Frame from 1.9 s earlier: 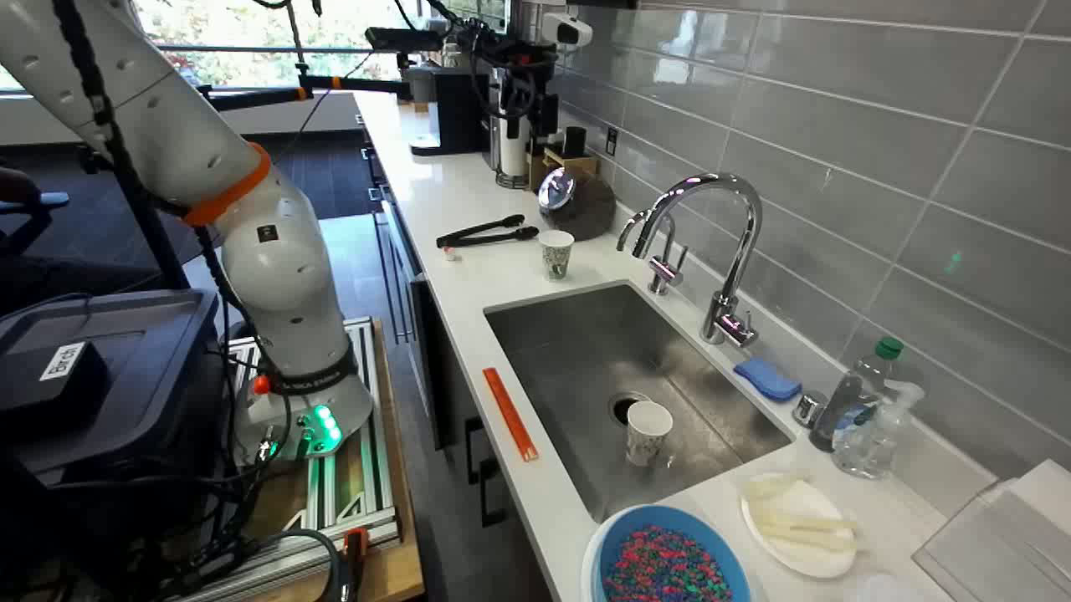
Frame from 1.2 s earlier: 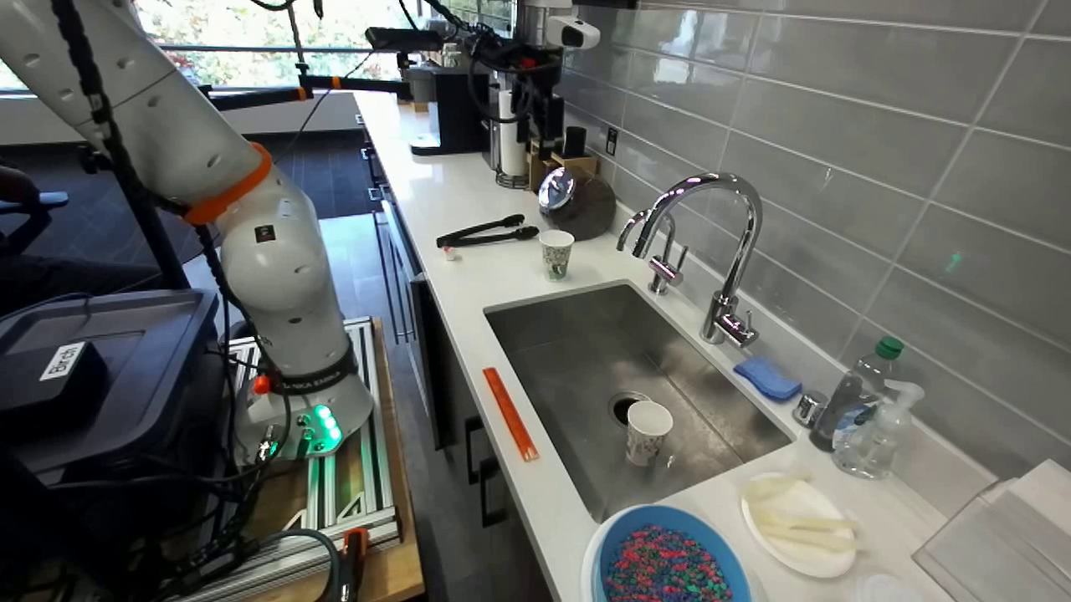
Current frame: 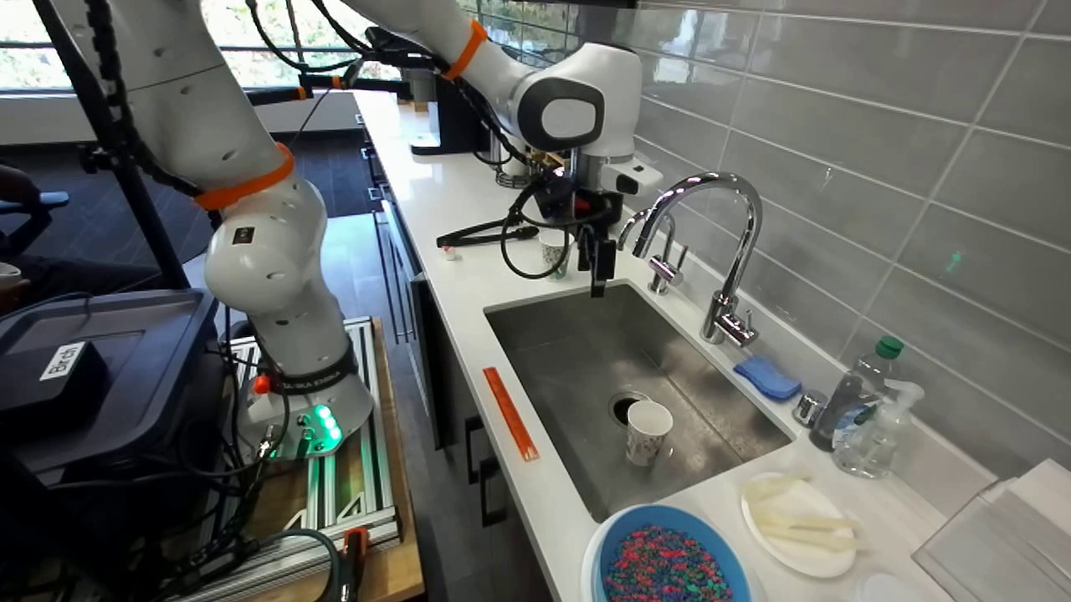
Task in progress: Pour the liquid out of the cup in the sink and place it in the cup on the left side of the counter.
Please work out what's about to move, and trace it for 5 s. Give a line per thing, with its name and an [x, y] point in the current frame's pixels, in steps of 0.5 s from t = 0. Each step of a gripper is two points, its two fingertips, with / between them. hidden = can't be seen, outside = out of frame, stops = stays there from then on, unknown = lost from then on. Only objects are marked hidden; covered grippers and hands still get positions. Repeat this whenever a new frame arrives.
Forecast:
gripper: [597, 297]/[584, 273] [627, 321]/[614, 295] [646, 351]/[635, 322] [638, 387]/[633, 354] [638, 387]/[633, 354] [624, 415]/[617, 382] [640, 442]/[630, 406] [651, 444]/[638, 407] [656, 446]/[645, 416] [654, 443]/[651, 435] [654, 440]/[654, 439]

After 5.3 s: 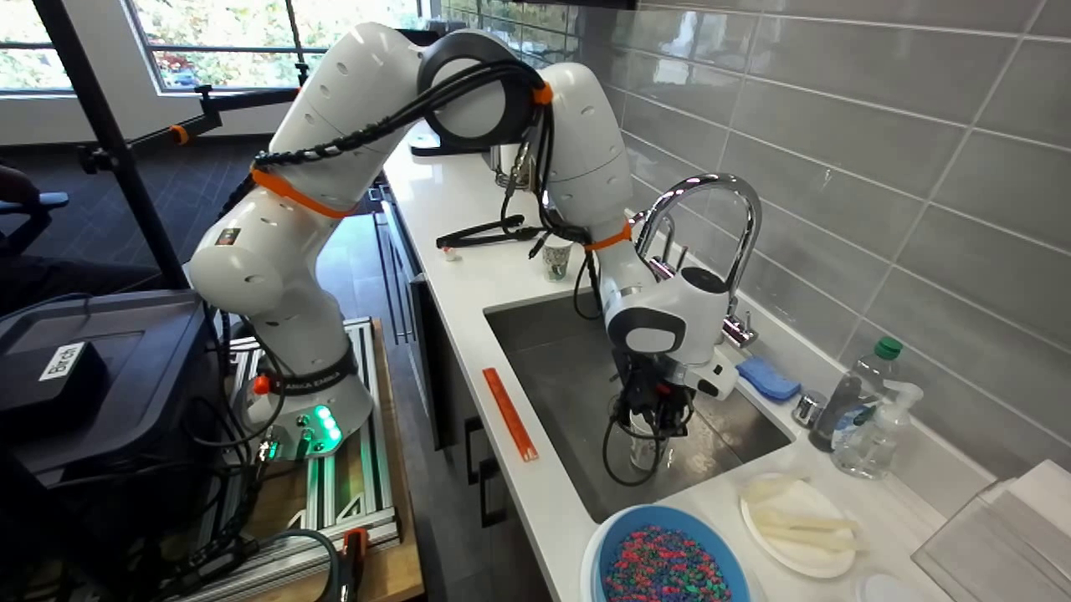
patterned white paper cup: [651, 436] [649, 432] [649, 425] [658, 416] [667, 408] [663, 401] [659, 394] [653, 383] [646, 370] [638, 357] [643, 344]
gripper: [658, 439]/[658, 437] [658, 431]/[658, 429] [656, 423]/[656, 422] [666, 402]/[666, 401] [674, 385]/[673, 385] [668, 369]/[668, 369] [662, 363]/[661, 363] [649, 351]/[649, 351] [640, 334]/[639, 335] [634, 320]/[633, 321] [638, 308]/[638, 309]

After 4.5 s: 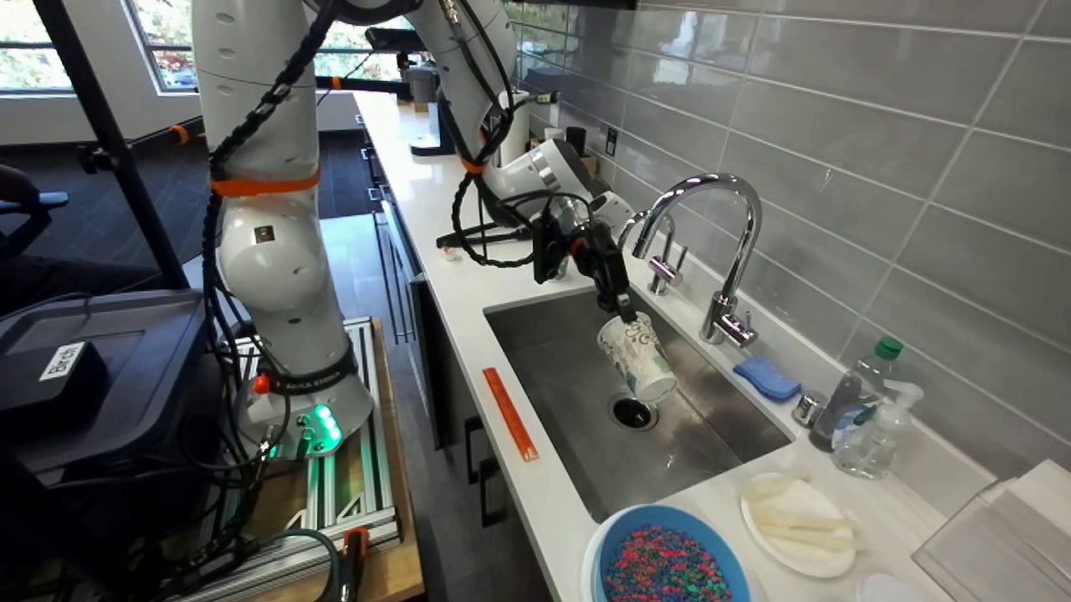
patterned white paper cup: [638, 356] [643, 344] [648, 330] [651, 307] [657, 292] [671, 295] [672, 301] [675, 322] [663, 339] [628, 336] [600, 317]
gripper: [634, 319]/[633, 320] [638, 307]/[638, 308] [639, 292]/[639, 293] [638, 268]/[638, 270] [644, 260]/[645, 262] [655, 263]/[655, 265] [657, 265]/[657, 267] [673, 282]/[672, 283] [672, 305]/[671, 306] [636, 309]/[635, 309] [613, 294]/[612, 294]

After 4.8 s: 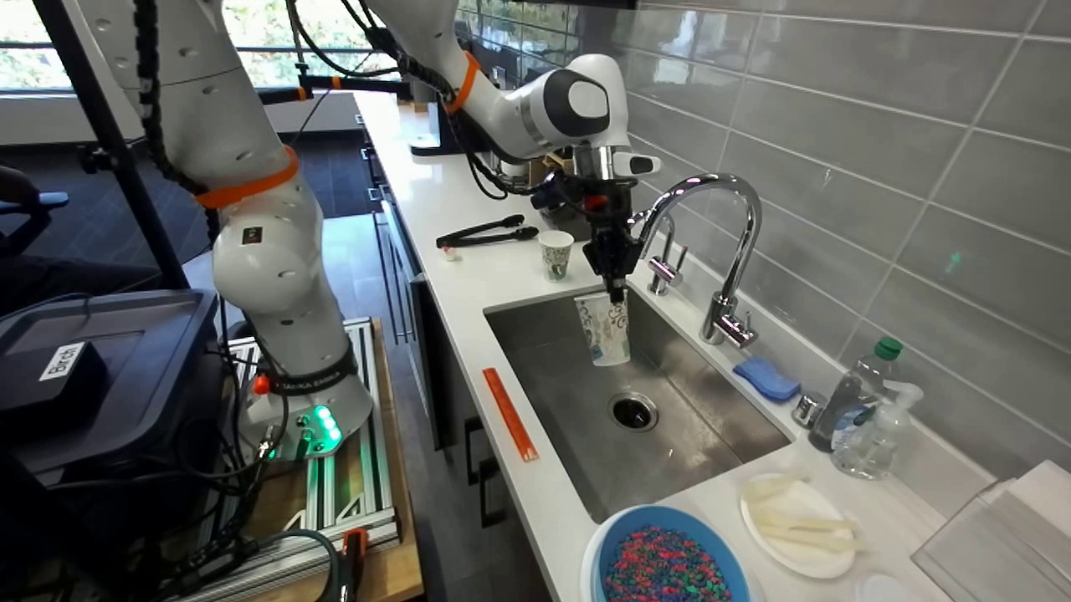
patterned white paper cup: [604, 328] [593, 301] [581, 274] [570, 249] [562, 239] [550, 228] [541, 219] [536, 211] [541, 207] [549, 207] [555, 208]
gripper: [619, 301]/[618, 301] [605, 274]/[603, 274] [598, 241]/[597, 241] [593, 228]/[591, 228] [584, 219]/[583, 219] [568, 209]/[567, 209] [559, 202]/[557, 202] [555, 194]/[554, 194] [559, 191]/[558, 191] [567, 190]/[566, 190] [576, 191]/[575, 191]

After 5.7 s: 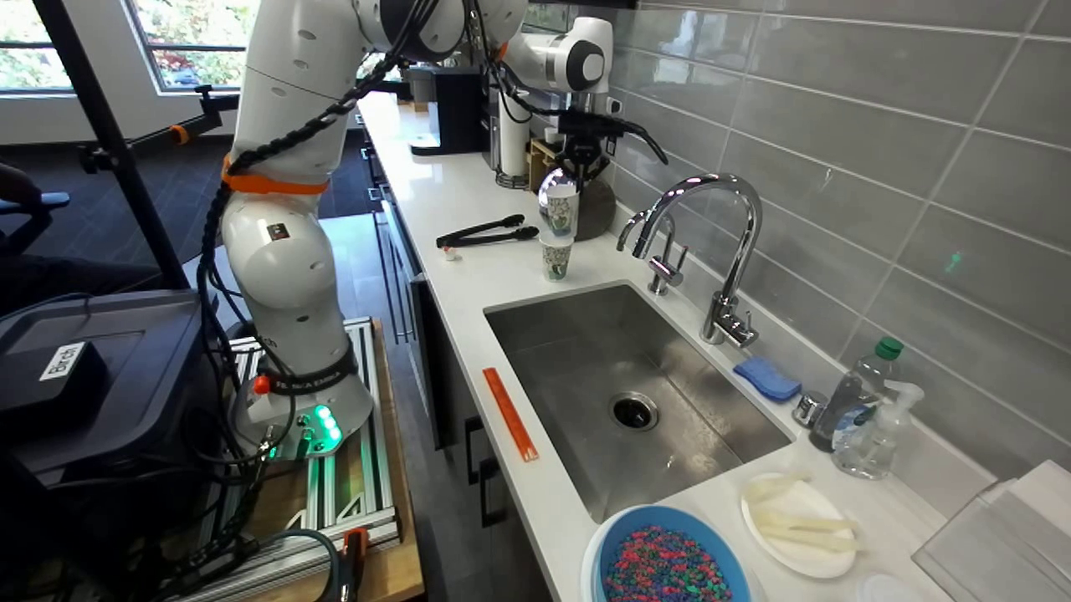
patterned white paper cup: [562, 209] [558, 213] [555, 215] [553, 217] [553, 222] [554, 232] [555, 243] stops
gripper: [581, 196]/[580, 196] [579, 199]/[577, 199] [575, 200]/[574, 200] [573, 202]/[572, 202] [570, 203]/[569, 203] [572, 204]/[564, 204] [581, 202]/[553, 200] [591, 203]/[556, 199] [604, 204]/[567, 197] [597, 201]/[561, 190] [594, 205]/[560, 193]

